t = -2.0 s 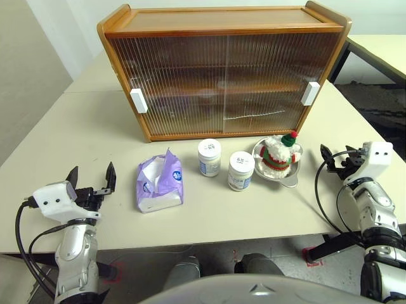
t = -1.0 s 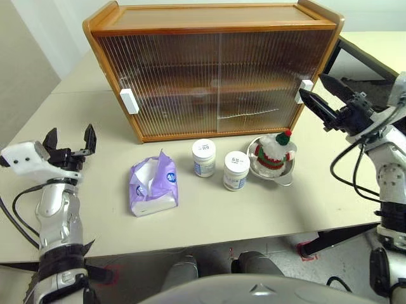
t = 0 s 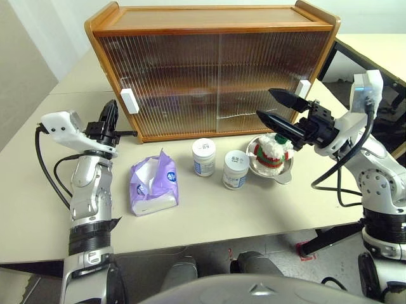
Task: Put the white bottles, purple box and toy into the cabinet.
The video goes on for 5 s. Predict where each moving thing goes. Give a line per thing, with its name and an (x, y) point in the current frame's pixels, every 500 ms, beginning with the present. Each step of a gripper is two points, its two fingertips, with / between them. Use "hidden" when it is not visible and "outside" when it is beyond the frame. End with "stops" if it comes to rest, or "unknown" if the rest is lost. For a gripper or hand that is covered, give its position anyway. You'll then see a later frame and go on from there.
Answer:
ribbed glass sliding door: (168, 84) (181, 82) (209, 81) (239, 80) (251, 80) (251, 80) (251, 80) (259, 80) stops
cracked ribbed glass sliding door: (263, 80) (263, 80) (262, 80) (261, 79) (263, 79) (263, 79) (263, 79) (273, 80) stops
purple tissue pack: (154, 185) (154, 185) (154, 185) (154, 185) (156, 186) (156, 187) (155, 187) (159, 184) (158, 185) (158, 185) (164, 174)
left gripper: (112, 100)/(115, 100) (136, 101)/(140, 102) (165, 101)/(168, 102) (195, 98)/(197, 99) (207, 96)/(210, 98) (183, 82)/(187, 83) (154, 127)/(176, 141) (133, 163)/(162, 174) (132, 180)/(160, 188) (136, 189)/(160, 192) (146, 178)/(155, 179)
right gripper: (256, 111)/(268, 89) (254, 110)/(267, 87) (254, 109)/(267, 88) (254, 110)/(268, 89) (254, 111)/(268, 89) (254, 111)/(266, 89) (249, 112)/(260, 89) (244, 115)/(254, 92) stops

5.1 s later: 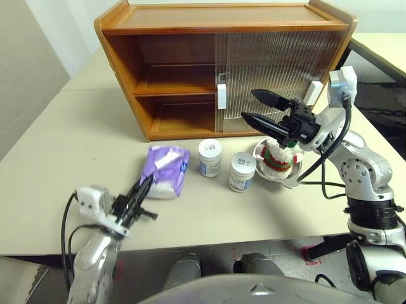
ribbed glass sliding door: (259, 80) (258, 80) (257, 80) (254, 79) (254, 79) (254, 79) (252, 79) (250, 79) (248, 79) stops
cracked ribbed glass sliding door: (273, 80) (271, 80) (271, 80) (267, 79) (267, 79) (266, 79) (264, 79) (262, 78) (260, 78) stops
purple tissue pack: (165, 172) (168, 97) (168, 59) (175, 66) (176, 66) (177, 67) (173, 66) (167, 64) (166, 64) stops
white bottle with blue label: (210, 158) (209, 158) (208, 158) (206, 158) (206, 158) (206, 157) (205, 156) (204, 156) stops
white bottle with blue label: (242, 172) (241, 172) (241, 172) (239, 171) (239, 171) (238, 170) (237, 169) (236, 169) stops
left gripper: (148, 175)/(154, 175) (151, 101)/(155, 102) (153, 58)/(159, 59) (154, 59)/(170, 60) (150, 52)/(176, 56) (172, 70)/(191, 72) (180, 81)/(183, 81) (169, 74)/(176, 75) (173, 79)/(187, 85) (178, 141)/(193, 165) (188, 150)/(202, 172)

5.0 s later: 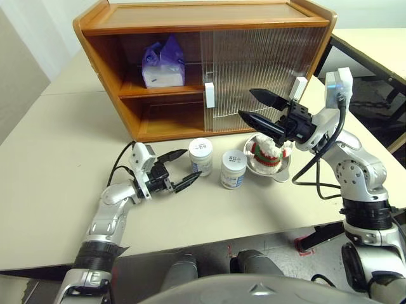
white bottle with blue label: (200, 157) (200, 157) (193, 146) (182, 122) (179, 118) (168, 111) stops
left gripper: (188, 150)/(202, 172) (197, 149)/(211, 167) (190, 141)/(205, 154) (177, 120)/(196, 128) (173, 117)/(191, 122) (159, 111)/(179, 114) (154, 108)/(179, 110) (150, 109)/(179, 109) (150, 113)/(170, 112) (156, 113)/(159, 113) (151, 112)/(155, 112)

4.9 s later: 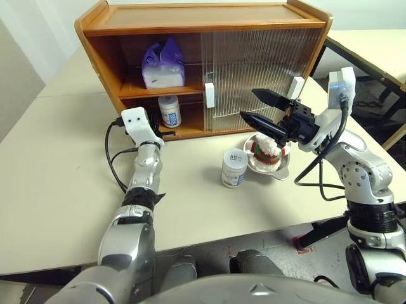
purple tissue pack: (162, 65) (162, 65) (160, 65) (158, 65) (159, 65) (159, 63) (159, 63) (156, 64) stops
white bottle with blue label: (169, 111) (171, 110) (184, 108) (189, 108) (190, 108) (190, 106) (190, 106) (188, 107) stops
white bottle with blue label: (233, 168) (233, 168) (232, 168) (232, 168) (232, 168) (232, 169) (231, 168) (229, 168) (228, 166) (225, 164) (203, 149)
left gripper: (150, 113)/(154, 113) (155, 108)/(159, 108) (170, 108)/(173, 108) (175, 110)/(178, 111) (169, 117)/(192, 125) (195, 156)/(205, 181) (214, 159)/(221, 186) (226, 155)/(234, 183) (228, 155)/(235, 180) (224, 156)/(232, 176) (200, 144)/(212, 158)

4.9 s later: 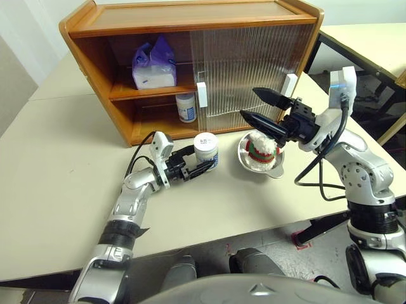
ribbed glass sliding door: (238, 77) (238, 77) (239, 77) (239, 77) (239, 77) (240, 77) (240, 77) (241, 77) (242, 76) (233, 76) (207, 77)
white bottle with blue label: (206, 152) (185, 131) (167, 116) (159, 114) (158, 112) (159, 111) (159, 111) (160, 111) (161, 112) (159, 112) (157, 113)
left gripper: (203, 146)/(215, 161) (179, 128)/(195, 136) (161, 115)/(180, 119) (151, 113)/(171, 116) (150, 110)/(170, 113) (147, 110)/(174, 112) (149, 110)/(177, 112) (204, 101)/(218, 105) (230, 88)/(233, 88) (211, 87)/(214, 87) (178, 89)/(182, 89)

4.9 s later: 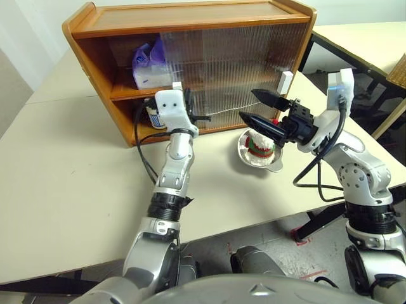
ribbed glass sliding door: (214, 77) (187, 78) (162, 79) (165, 78) (168, 77) (166, 78) (162, 80) stops
cracked ribbed glass sliding door: (248, 75) (249, 74) (254, 74) (260, 74) (265, 75) (262, 74) (258, 74) (256, 74) (244, 75) (224, 76) (203, 78)
purple tissue pack: (154, 65) (156, 64) (160, 63) (166, 62) (171, 61) (169, 61) (165, 62) stops
white bottle with blue label: (185, 107) (187, 106) (191, 105) (196, 104) (200, 104) (198, 104) (195, 104) stops
white bottle with blue label: (157, 113) (159, 112) (163, 111) (168, 110) (172, 109) (170, 109) (167, 110) stops
left gripper: (187, 89)/(190, 89) (156, 91)/(159, 91) (131, 92)/(134, 92) (150, 90)/(163, 91) (170, 85)/(195, 91) (175, 102)/(194, 117) (178, 109)/(194, 129) (178, 109)/(195, 129) stops
right gripper: (239, 113)/(251, 91) (238, 113)/(249, 91) (237, 113)/(248, 92) (236, 112)/(247, 90) (235, 111)/(246, 88) (254, 101)/(270, 87) (285, 94)/(295, 89) (301, 89)/(303, 88) (287, 89)/(289, 87) (266, 89)/(268, 87) (244, 90)/(246, 88)

